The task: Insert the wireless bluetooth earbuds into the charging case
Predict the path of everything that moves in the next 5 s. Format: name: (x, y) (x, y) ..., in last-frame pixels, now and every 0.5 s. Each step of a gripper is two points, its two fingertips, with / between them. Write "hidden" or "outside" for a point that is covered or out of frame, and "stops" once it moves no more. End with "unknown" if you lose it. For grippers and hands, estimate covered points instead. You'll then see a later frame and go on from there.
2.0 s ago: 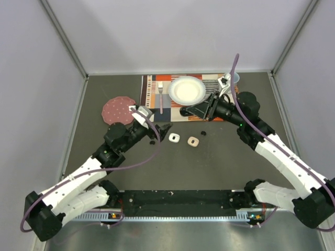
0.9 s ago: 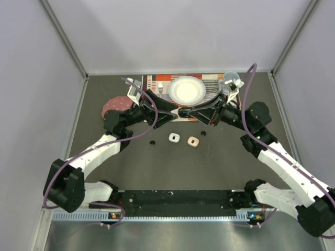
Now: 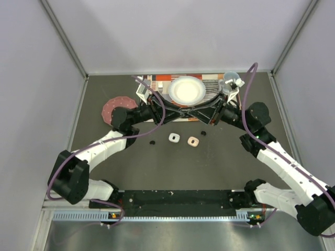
black charging case: (185, 112) (182, 112) (178, 112) (176, 111) (175, 111) (173, 111) stops
robot's left gripper: (185, 110)/(185, 113) (179, 110)/(180, 114) (173, 111)/(176, 115) (173, 110)/(175, 114) (173, 109)/(175, 114) (172, 107)/(178, 117) (173, 108)/(178, 117) (174, 107)/(178, 114) stops
robot's right gripper: (188, 110)/(189, 108) (186, 107)/(193, 106) (181, 104)/(186, 111) (179, 107)/(183, 113) (178, 108)/(180, 112) (177, 108)/(179, 112) (177, 106)/(178, 110) stops

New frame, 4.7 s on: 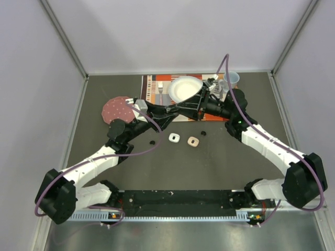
black charging case: (172, 109) (172, 110) (175, 112) (177, 114) (177, 115) (177, 116) (176, 119) (173, 120) stops
robot's left gripper: (175, 107)/(178, 113) (175, 108)/(178, 112) (177, 112)/(179, 117) (179, 113)/(181, 118) (181, 115)/(182, 120) (180, 116)/(181, 121) (180, 120)/(181, 125) (176, 122)/(177, 127) stops
robot's right gripper: (176, 106)/(177, 110) (176, 106)/(177, 110) (181, 105)/(186, 108) (183, 112)/(191, 108) (180, 115)/(189, 110) (179, 113)/(188, 109) (181, 106)/(190, 104) (194, 95)/(202, 97) (206, 117)/(212, 120) (207, 122)/(214, 125) (207, 125)/(213, 127)

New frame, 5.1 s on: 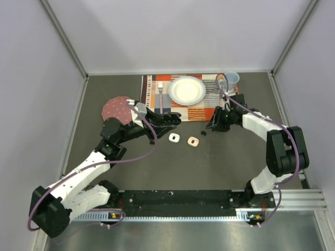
black earbud: (203, 133) (203, 133) (203, 133) (203, 133) (203, 133) (203, 133) (203, 134) (202, 134) (202, 136) (202, 128) (202, 113)
robot's right gripper: (207, 127)/(212, 129) (206, 128)/(210, 130) (204, 129)/(208, 130) (203, 130)/(207, 131) (204, 130)/(207, 131) (203, 131)/(206, 131) (203, 131)/(205, 132) (202, 132)/(204, 132) (202, 132)/(202, 133) (203, 126)/(203, 126) (202, 110)/(202, 109)

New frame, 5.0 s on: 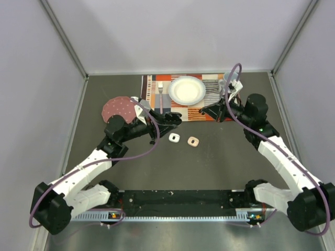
black charging case: (173, 118) (175, 120) (177, 122) (178, 124) (177, 125) (177, 124) (177, 122) (176, 120) stops
black earbud: (202, 111) (202, 116) (195, 120) (189, 125) (183, 125) (182, 125) (182, 124) (182, 122) stops
robot's left gripper: (175, 121)/(177, 125) (177, 123)/(178, 128) (180, 126)/(180, 131) (180, 128)/(180, 132) (180, 128)/(180, 133) (180, 128)/(180, 132) (180, 125)/(180, 129) (179, 123)/(180, 128) stops
robot's right gripper: (202, 109)/(202, 109) (203, 113)/(203, 112) (195, 123)/(195, 123) (188, 123)/(188, 123) (183, 122)/(183, 122) (182, 124)/(182, 124) (182, 124)/(182, 120) (183, 119)/(183, 115) (183, 117)/(183, 117) (182, 119)/(182, 119) (181, 119)/(181, 119)

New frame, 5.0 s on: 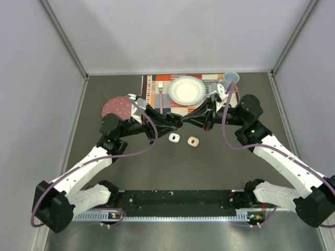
black charging case: (174, 120) (172, 118) (165, 115) (157, 111) (137, 108) (136, 110) (130, 110) stops
robot's left gripper: (177, 122)/(177, 127) (175, 121)/(176, 126) (173, 121)/(174, 125) (159, 114)/(162, 117) (139, 109)/(143, 112) (139, 113)/(142, 116) (132, 112)/(136, 115) stops
robot's right gripper: (180, 119)/(180, 119) (179, 118)/(180, 115) (185, 112)/(188, 106) (191, 101)/(204, 92) (180, 114)/(186, 113) (159, 132)/(165, 131) (155, 136)/(160, 136) (152, 141)/(157, 140) (152, 140)/(155, 140) stops

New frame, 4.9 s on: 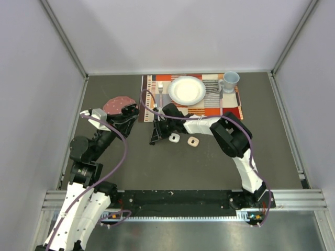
black charging case: (130, 110) (131, 110) (131, 110) (131, 110) (136, 111) (147, 115) (159, 119) (169, 124) (172, 126) stops
black earbud: (152, 143) (153, 142) (153, 142) (154, 142) (161, 131) (173, 119) (178, 115) (172, 121) stops
robot's left gripper: (133, 112)/(137, 115) (133, 112)/(137, 115) (133, 112)/(137, 115) (134, 112)/(138, 115) (137, 112)/(141, 114) (150, 116)/(153, 119) (162, 122)/(163, 127) (174, 127)/(173, 131) stops
robot's right gripper: (151, 142)/(153, 141) (152, 142)/(153, 142) (154, 143)/(154, 143) (154, 140)/(155, 140) (165, 126)/(165, 126) (182, 111)/(182, 111) (179, 113)/(179, 113) (172, 120)/(172, 120) (171, 122)/(171, 121) stops

